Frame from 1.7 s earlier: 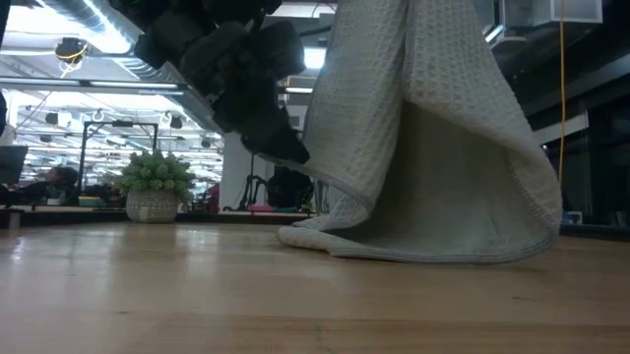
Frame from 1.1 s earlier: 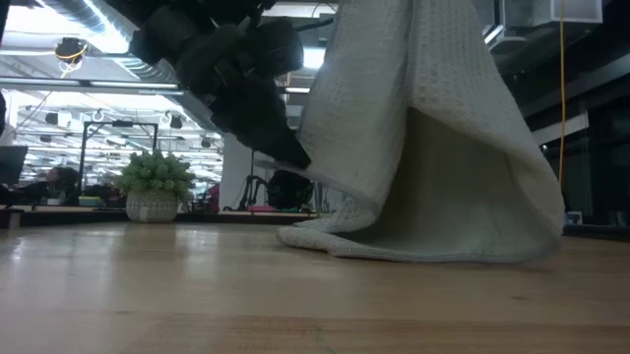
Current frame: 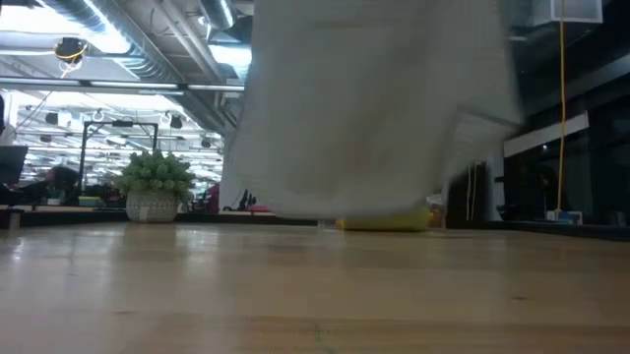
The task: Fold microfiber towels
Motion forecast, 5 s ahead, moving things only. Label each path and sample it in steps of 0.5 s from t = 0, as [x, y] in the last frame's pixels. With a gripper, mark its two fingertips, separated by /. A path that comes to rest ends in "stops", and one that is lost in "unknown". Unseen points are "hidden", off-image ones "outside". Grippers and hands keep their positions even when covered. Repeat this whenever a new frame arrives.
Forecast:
white waffle-weave towel: [374, 96] [376, 102] [398, 98] [363, 112] [334, 125] [353, 116] [395, 82] [348, 130] [347, 159] [351, 165] [352, 166]
robot's left gripper: outside outside outside [243, 3]/[243, 3] outside outside outside outside [220, 56]/[220, 56] [231, 60]/[231, 60] [231, 60]/[231, 60]
robot's right gripper: outside outside outside outside outside outside outside outside [412, 48]/[412, 48] [402, 44]/[402, 44] [402, 44]/[402, 44]

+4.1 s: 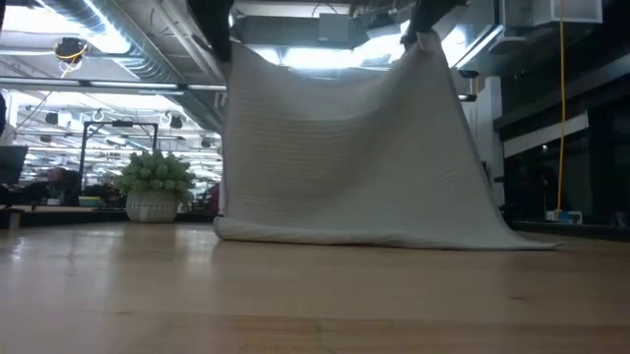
white waffle-weave towel: [350, 163] [351, 165] [352, 167] [358, 158] [387, 105] [402, 128] [374, 174] [354, 193] [358, 200] [360, 208] [367, 217]
robot's left gripper: [225, 61]/[225, 61] [231, 60]/[231, 60] [231, 60]/[231, 60] [230, 58]/[230, 58] outside outside [234, 34]/[234, 34] [238, 111]/[238, 111] [231, 118]/[231, 118] [241, 144]/[241, 144] [230, 160]/[231, 159]
robot's right gripper: [409, 47]/[408, 47] [402, 44]/[402, 44] [402, 44]/[402, 44] [400, 43]/[400, 43] outside outside [405, 35]/[405, 35] [405, 114]/[405, 114] [434, 135]/[434, 135] [488, 184]/[488, 184] [515, 211]/[505, 206]

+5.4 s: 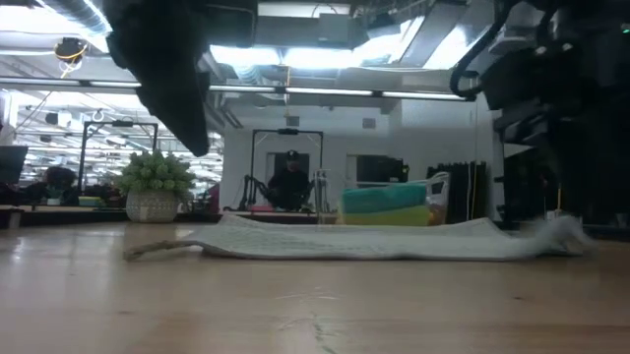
robot's left gripper: [205, 154]/[204, 144] [218, 147]/[219, 140] [217, 178]/[224, 175] [196, 211]/[203, 210] [240, 219]/[247, 215] [248, 216]/[255, 211] [249, 215]/[256, 211] [250, 215]/[257, 212] [243, 218]/[250, 215] stops
robot's right gripper: [611, 226]/[578, 225] outside/[612, 227] [532, 212]/[526, 205] [500, 239]/[499, 233] [499, 229]/[499, 226] [493, 235]/[497, 233] [485, 244]/[490, 242] [479, 228]/[484, 225] [498, 216]/[503, 213] [526, 201]/[526, 198] [545, 180]/[548, 180]

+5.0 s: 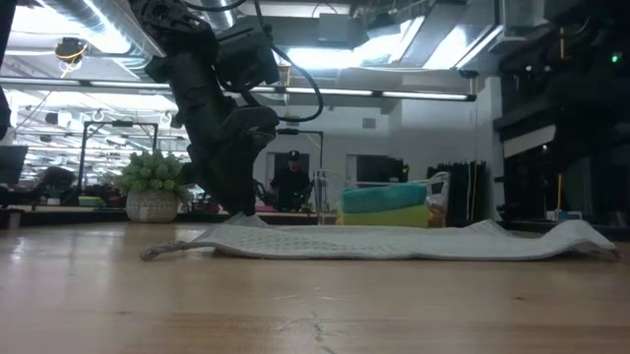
robot's left gripper: [243, 218]/[251, 214] [243, 218]/[251, 214] [244, 218]/[252, 214] [244, 218]/[251, 214] [244, 218]/[251, 214] [244, 218]/[250, 214] [232, 222]/[239, 219] [233, 225]/[242, 221] [232, 227]/[243, 222] [240, 225]/[240, 225] [241, 224]/[241, 224]
robot's right gripper: [545, 180]/[548, 180] [509, 216]/[516, 221] [489, 222]/[496, 226] [485, 234]/[492, 238] [479, 233]/[486, 238] [481, 234]/[483, 235] [483, 235]/[483, 235] [482, 235]/[482, 235] [482, 235]/[482, 235] [482, 235]/[482, 235] [477, 230]/[478, 230]

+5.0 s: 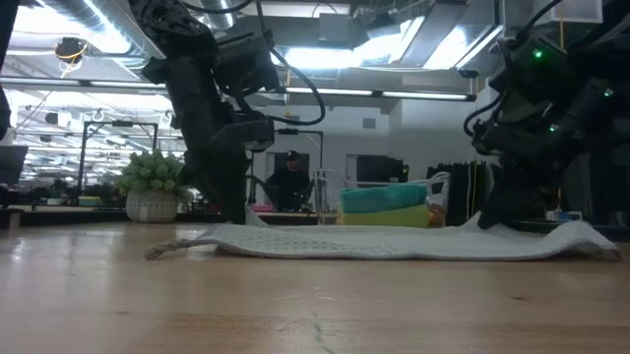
white waffle-weave towel: [382, 240] [382, 240] [387, 232] [386, 227] [383, 223] [386, 225] [391, 231] stops
robot's left gripper: [241, 224]/[241, 224] [243, 221]/[243, 221] [273, 176]/[273, 176] [269, 169]/[269, 169] [257, 182]/[257, 182] [258, 193]/[261, 194] [256, 193]/[262, 194] [256, 193]/[262, 194] [256, 193]/[263, 194] [266, 190]/[272, 190] [272, 185]/[278, 186]
robot's right gripper: [477, 230]/[478, 230] [477, 228]/[478, 229] [469, 195]/[469, 195] [471, 184]/[472, 184] [479, 193]/[480, 193] [490, 200]/[491, 201] [490, 200]/[491, 200] [486, 199]/[499, 204] [487, 201]/[504, 207] stops

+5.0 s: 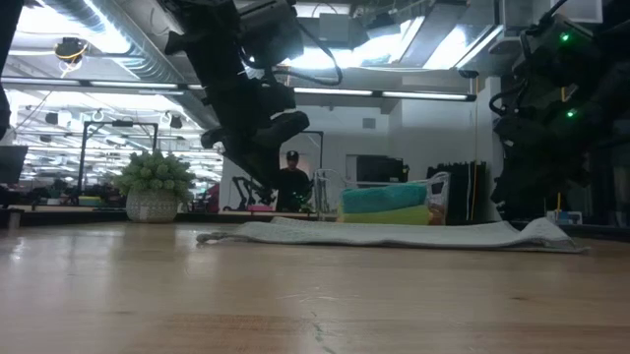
robot's left gripper: [272, 185]/[278, 186] [272, 185]/[278, 186] [279, 182]/[285, 182] [280, 181]/[287, 181] [280, 181]/[287, 181] [286, 178]/[292, 178] stops

